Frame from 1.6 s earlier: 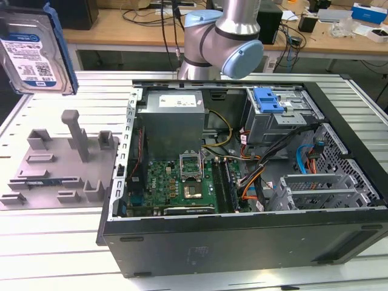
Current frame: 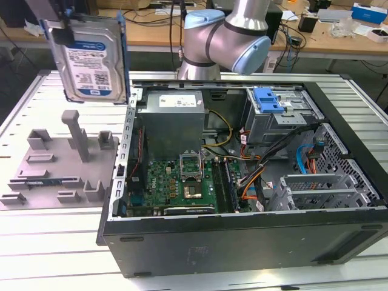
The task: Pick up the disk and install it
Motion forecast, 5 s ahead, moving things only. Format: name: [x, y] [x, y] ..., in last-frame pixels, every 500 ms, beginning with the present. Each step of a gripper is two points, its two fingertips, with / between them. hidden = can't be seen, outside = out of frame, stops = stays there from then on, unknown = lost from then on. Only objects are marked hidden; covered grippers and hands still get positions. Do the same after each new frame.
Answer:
hard drive in blue caddy: [89, 61] [108, 64] [127, 67] [142, 71] [157, 75] [171, 79] [187, 84] [205, 90] [232, 98] [250, 104] [256, 106]
gripper: [71, 34]/[66, 42] [95, 37]/[91, 46] [112, 40]/[109, 49] [125, 43]/[123, 52] [142, 48]/[140, 57] [157, 52]/[156, 62] [169, 57]/[169, 67] [187, 62]/[188, 73] [213, 69]/[215, 80] [236, 75]/[240, 88] [241, 78]/[246, 90]

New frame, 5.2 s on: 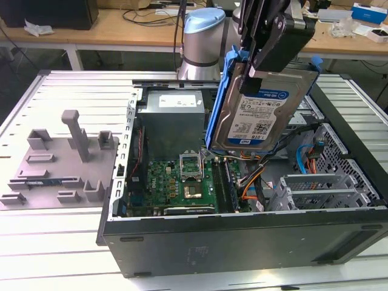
hard drive in blue caddy: [259, 107] [259, 107] [259, 107] [259, 107] [261, 106] [274, 106] [279, 109] [279, 113] [277, 115] [275, 116] [273, 117]
gripper: [242, 78]/[246, 90] [242, 78]/[246, 90] [242, 78]/[246, 90] [242, 78]/[247, 91] [245, 78]/[249, 90] [257, 80]/[263, 91] [258, 84]/[264, 96] [258, 86]/[263, 99] [256, 87]/[261, 100] [254, 88]/[259, 102] [254, 88]/[258, 102]

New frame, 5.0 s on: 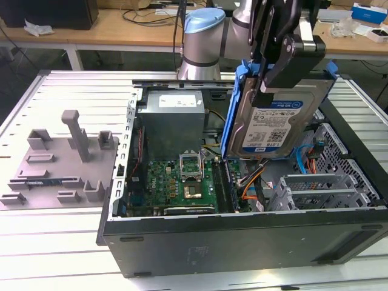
hard drive in blue caddy: [273, 117] [291, 120] [309, 123] [326, 125] [336, 126] [343, 130] [347, 134] [349, 137] [349, 139] [348, 142] [347, 145]
gripper: [254, 88]/[258, 102] [265, 92]/[271, 106] [284, 95]/[291, 109] [309, 98]/[317, 113] [322, 100]/[331, 114] [331, 103]/[341, 118] [333, 108]/[343, 123] [334, 111]/[344, 126] [335, 115]/[345, 130] [334, 118]/[344, 132] [333, 121]/[342, 136]

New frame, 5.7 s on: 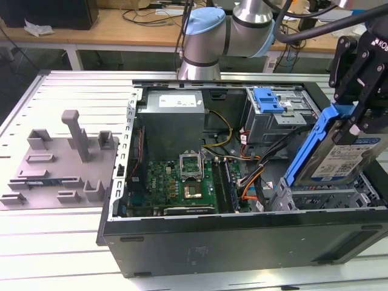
gripper: [330, 125]/[340, 140] [329, 129]/[338, 144] [328, 129]/[337, 144] [332, 123]/[341, 138] [335, 120]/[345, 135] [335, 118]/[345, 133] [332, 119]/[342, 133] [335, 119]/[346, 133] stops

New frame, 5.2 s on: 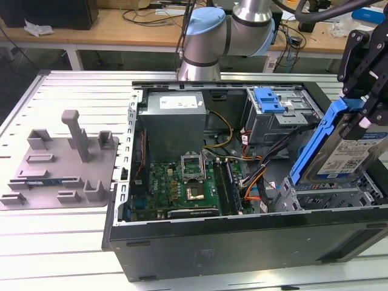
hard drive in blue caddy: [352, 145] [352, 146] [350, 149] [346, 153] [342, 158] [338, 163] [333, 168] [329, 173] [324, 180] [319, 187] [314, 194]
gripper: [337, 120]/[347, 134] [337, 122]/[347, 136] [335, 126]/[345, 140] [332, 129]/[342, 144] [328, 136]/[338, 150] [326, 139]/[335, 154] [322, 145]/[331, 159] [319, 151]/[328, 165] [317, 151]/[328, 169] stops

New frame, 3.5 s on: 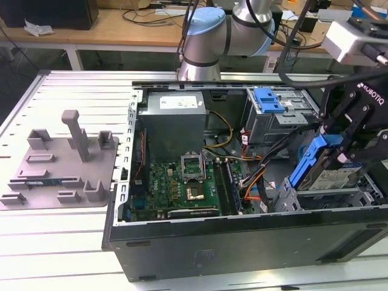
hard drive in blue caddy: [329, 173] [324, 180] [319, 187] [314, 194] [309, 201] [307, 204] stops
gripper: [319, 151]/[328, 165] [317, 151]/[328, 169] [316, 149]/[330, 171] [316, 149]/[330, 171] [316, 149]/[330, 171] [316, 149]/[330, 171] [324, 148]/[337, 169] [327, 143]/[341, 163] [321, 132]/[334, 149] [316, 123]/[328, 139] [315, 119]/[328, 132]

